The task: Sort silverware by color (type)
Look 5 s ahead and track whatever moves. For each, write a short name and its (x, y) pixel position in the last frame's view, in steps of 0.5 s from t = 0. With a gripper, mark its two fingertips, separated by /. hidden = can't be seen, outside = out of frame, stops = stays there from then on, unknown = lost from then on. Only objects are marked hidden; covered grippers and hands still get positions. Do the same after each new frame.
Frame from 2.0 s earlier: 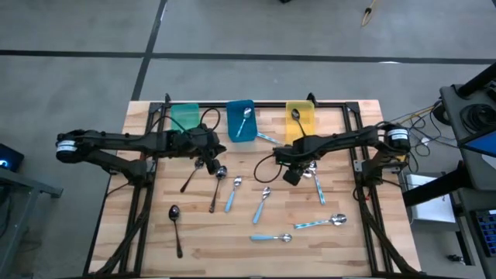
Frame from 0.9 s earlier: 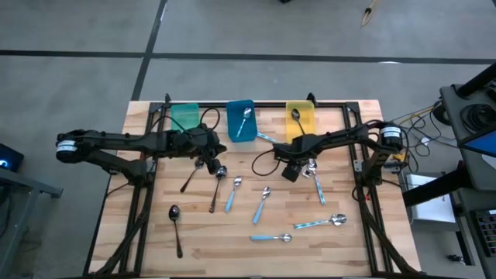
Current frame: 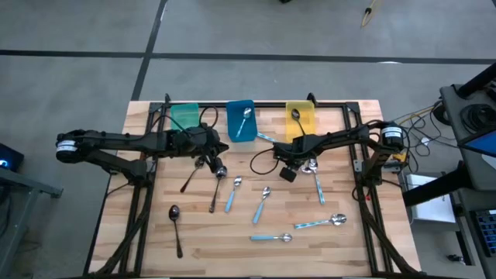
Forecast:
small spoon with light blue handle: (292, 162) (277, 164) (265, 160) (260, 155) (259, 154) (259, 154) (260, 154) (254, 150) (245, 144) (242, 143) (247, 145)
robot's left gripper: (228, 147)/(228, 147) (230, 149)/(231, 152) (231, 149)/(233, 156) (236, 146)/(238, 154) (249, 147)/(251, 154) (251, 148)/(251, 151) (251, 148)/(252, 149) (251, 146)/(251, 147) (235, 140)/(236, 141) (228, 141)/(228, 142) (233, 142)/(234, 143)
robot's right gripper: (291, 163)/(291, 162) (273, 165)/(273, 164) (262, 156)/(262, 156) (254, 151)/(254, 151) (256, 150)/(256, 149) (257, 150)/(257, 149) (256, 152)/(257, 148) (254, 152)/(255, 144) (265, 145)/(267, 136) (266, 143)/(269, 135) (263, 145)/(266, 138)

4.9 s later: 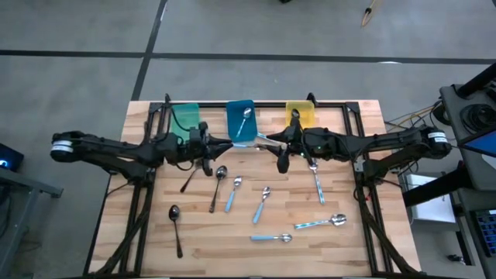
robot's left gripper: (233, 142)/(233, 143) (231, 140)/(232, 141) (231, 138)/(232, 139) (232, 138)/(232, 139) (233, 138)/(233, 139) (233, 139)/(234, 142) (233, 139)/(235, 147) (239, 140)/(242, 149) (246, 136)/(250, 144) (247, 138)/(249, 140) (249, 141)/(249, 141)
robot's right gripper: (263, 146)/(265, 139) (273, 140)/(276, 132) (261, 149)/(263, 141) (259, 144)/(261, 137) (258, 140)/(258, 138) (262, 141)/(262, 141) (270, 139)/(271, 139) (259, 140)/(259, 140) (253, 140)/(253, 140) stops

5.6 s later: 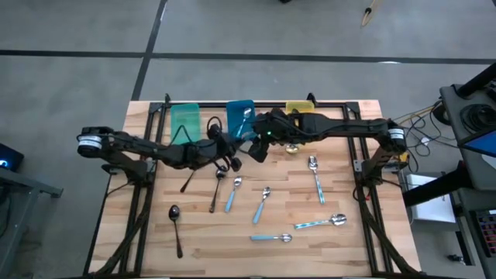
small spoon with light blue handle: (240, 139) (224, 132) (207, 125) (191, 119) (191, 122) (191, 123) stops
robot's left gripper: (244, 139)/(244, 139) (210, 114)/(210, 114) (186, 113)/(186, 113) (187, 119)/(187, 119) (190, 121)/(190, 121) (190, 123)/(190, 123) (190, 123)/(190, 123) (190, 123)/(191, 123) (190, 123)/(191, 123) (189, 123)/(192, 123) (189, 118)/(194, 120)
robot's right gripper: (252, 138)/(257, 130) (261, 140)/(265, 132) (267, 145)/(270, 137) (269, 143)/(273, 135) stops

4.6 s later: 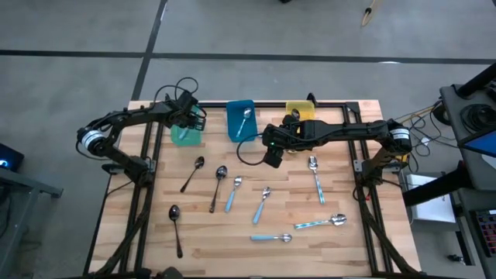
black spoon: (193, 174) (193, 174) (193, 174) (193, 174) (193, 174) (193, 174) (193, 174) (193, 174) (194, 173) (205, 164) (220, 158)
robot's left gripper: (188, 122)/(192, 123) (192, 118)/(197, 121) (209, 142)/(213, 146) (196, 168)/(199, 173) (194, 176)/(196, 181) (194, 172)/(197, 176) (193, 172)/(196, 176) (193, 173)/(195, 175) (194, 174)/(194, 174) (209, 162)/(209, 162) (223, 154)/(223, 154)
robot's right gripper: (271, 145)/(275, 137) (271, 147)/(275, 139) (269, 163)/(272, 155) (278, 177)/(280, 169) (280, 173)/(282, 164) (278, 173)/(280, 164) (277, 173)/(279, 164) (277, 173)/(279, 164) (276, 173)/(279, 164) (262, 176)/(264, 167) (240, 161)/(244, 154)

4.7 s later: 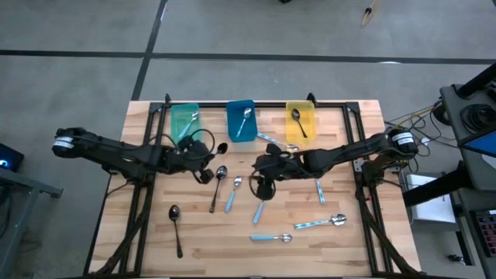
black spoon: (211, 158) (226, 157) (231, 156) (234, 154) (235, 154) (236, 153) (248, 154) (258, 155) stops
robot's left gripper: (214, 156)/(214, 156) (228, 155)/(228, 155) (232, 155)/(232, 155) (236, 153)/(236, 153) (241, 150)/(241, 150) (240, 149)/(240, 150) (242, 155)/(243, 159) (248, 164)/(249, 171) (252, 163)/(254, 170) (258, 166)/(260, 171) (258, 166)/(259, 166)
robot's right gripper: (250, 176)/(252, 167) (240, 152)/(245, 147) (241, 148)/(246, 142) (242, 146)/(247, 140) (242, 144)/(245, 139) (243, 141)/(243, 141) (251, 146)/(251, 146) (256, 153)/(256, 152) stops

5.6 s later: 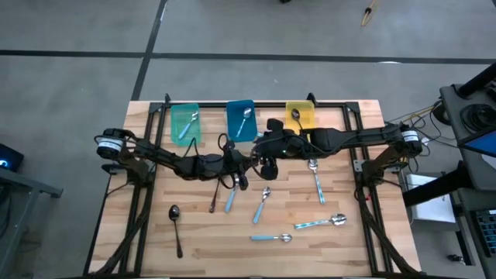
black spoon: (257, 153) (253, 148) (249, 144) (248, 143) (248, 143) (248, 143) (248, 139) (254, 123) (269, 117) (286, 122) (304, 126)
robot's left gripper: (258, 159)/(258, 159) (256, 152)/(256, 152) (253, 145)/(253, 145) (250, 141)/(250, 141) (250, 140)/(250, 140) (250, 140)/(250, 140) (249, 140)/(251, 143) (236, 132)/(240, 138) (221, 131)/(225, 137) (213, 121)/(218, 128) (211, 120)/(215, 127)
robot's right gripper: (253, 152)/(254, 143) (255, 143)/(258, 132) (257, 148)/(261, 139) (245, 145)/(251, 136) (243, 137)/(245, 135) (245, 136)/(245, 136) (246, 134)/(246, 134) (255, 121)/(255, 121) (272, 114)/(272, 114) (300, 116)/(300, 116) (301, 121)/(301, 121)

